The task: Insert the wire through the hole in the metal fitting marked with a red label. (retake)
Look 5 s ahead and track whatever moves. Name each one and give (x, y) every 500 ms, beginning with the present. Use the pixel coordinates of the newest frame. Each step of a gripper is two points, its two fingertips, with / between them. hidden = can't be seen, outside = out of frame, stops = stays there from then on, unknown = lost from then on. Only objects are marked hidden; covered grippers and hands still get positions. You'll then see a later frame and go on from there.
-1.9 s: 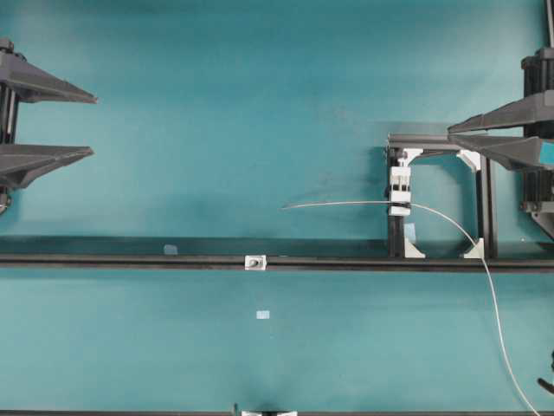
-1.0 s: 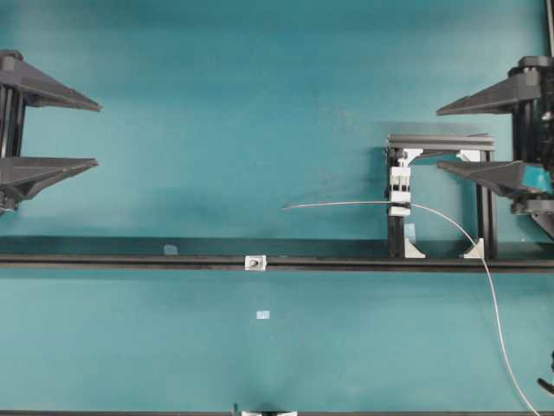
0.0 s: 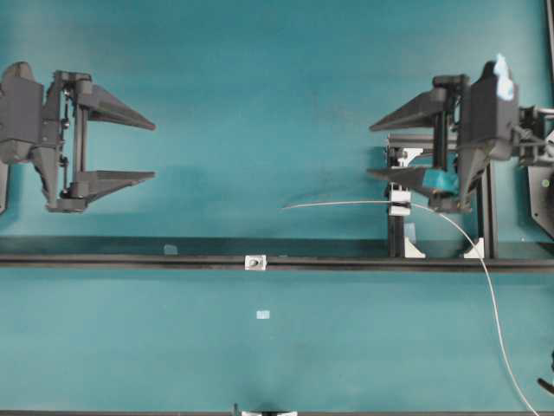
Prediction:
thin white wire: (465, 232) (465, 232) (465, 232) (465, 232) (465, 232) (465, 232) (465, 232) (464, 232) (460, 233) (441, 240) (432, 244)
robot's left gripper: (156, 128)/(154, 180) (173, 130)/(173, 178) (184, 134)/(184, 181) (187, 139)/(187, 186) (187, 140)/(186, 187) (187, 141)/(186, 187) (187, 140)/(187, 187) (187, 141)/(186, 187) (187, 141)/(187, 187) (192, 139)/(192, 186) (193, 135)/(193, 183)
robot's right gripper: (377, 177)/(380, 128) (359, 195)/(362, 147) (347, 206)/(349, 160) (335, 213)/(337, 168) (328, 214)/(331, 170) (320, 211)/(325, 170) (319, 207)/(323, 171) (321, 190)/(321, 188) (319, 189)/(319, 188) (323, 171)/(323, 170) (333, 164)/(333, 162)

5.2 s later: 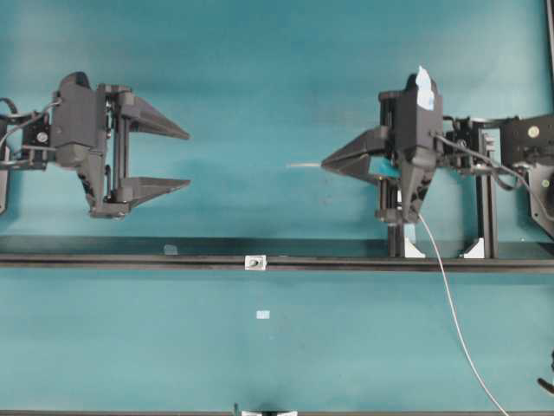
thin white wire: (434, 244) (432, 250) (423, 267) (417, 279) (416, 282) (414, 284) (412, 285) (409, 285) (405, 285) (397, 285) (389, 288)
robot's left gripper: (189, 138)/(189, 186) (194, 179)/(189, 225) (222, 206)/(214, 251) (229, 226)/(219, 271) (246, 241)/(237, 285) stops
robot's right gripper: (332, 166)/(333, 165) (337, 199)/(337, 198) (335, 239)/(335, 238) (325, 261)/(325, 259) (328, 266)/(328, 265) (324, 266)/(324, 265) (322, 267)/(322, 265) (319, 268)/(319, 267) (317, 265)/(318, 264) (313, 266)/(314, 265) (310, 266)/(310, 265)

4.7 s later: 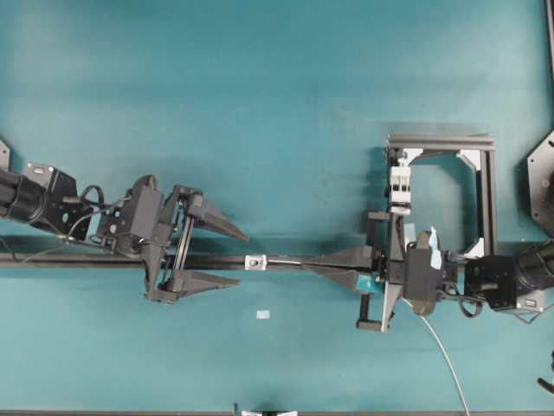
thin white wire: (392, 287) (386, 289) (377, 291) (369, 294) (360, 296) stops
robot's left gripper: (247, 240)/(238, 284) (247, 241)/(238, 285) (247, 241)/(238, 285) (247, 241)/(238, 285) (247, 241)/(238, 285) (247, 241)/(238, 284) (246, 240)/(237, 284) (243, 249)/(237, 275) (240, 262)/(240, 262) stops
robot's right gripper: (311, 266)/(311, 265) (307, 266)/(307, 265) (299, 265)/(299, 263) (291, 264)/(291, 263) (284, 265)/(284, 263) (276, 265)/(277, 263) (276, 265)/(276, 264) (276, 265)/(276, 264) (276, 265)/(276, 264) (276, 266)/(276, 264) (280, 283)/(285, 238)

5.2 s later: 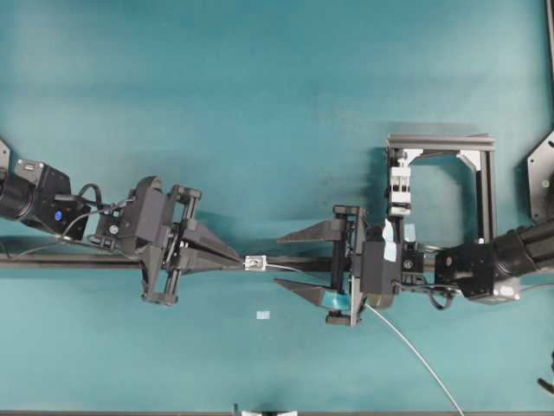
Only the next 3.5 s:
thin white wire: (358, 299) (350, 305) (336, 298) (326, 291) (325, 289) (325, 290) (322, 294) (322, 296)
robot's left gripper: (239, 263)/(239, 263) (226, 259)/(226, 260) (189, 258)/(189, 258) (164, 255)/(164, 255) (152, 257)/(152, 257) (153, 258)/(153, 258) (159, 233)/(148, 275) (161, 215)/(153, 257)

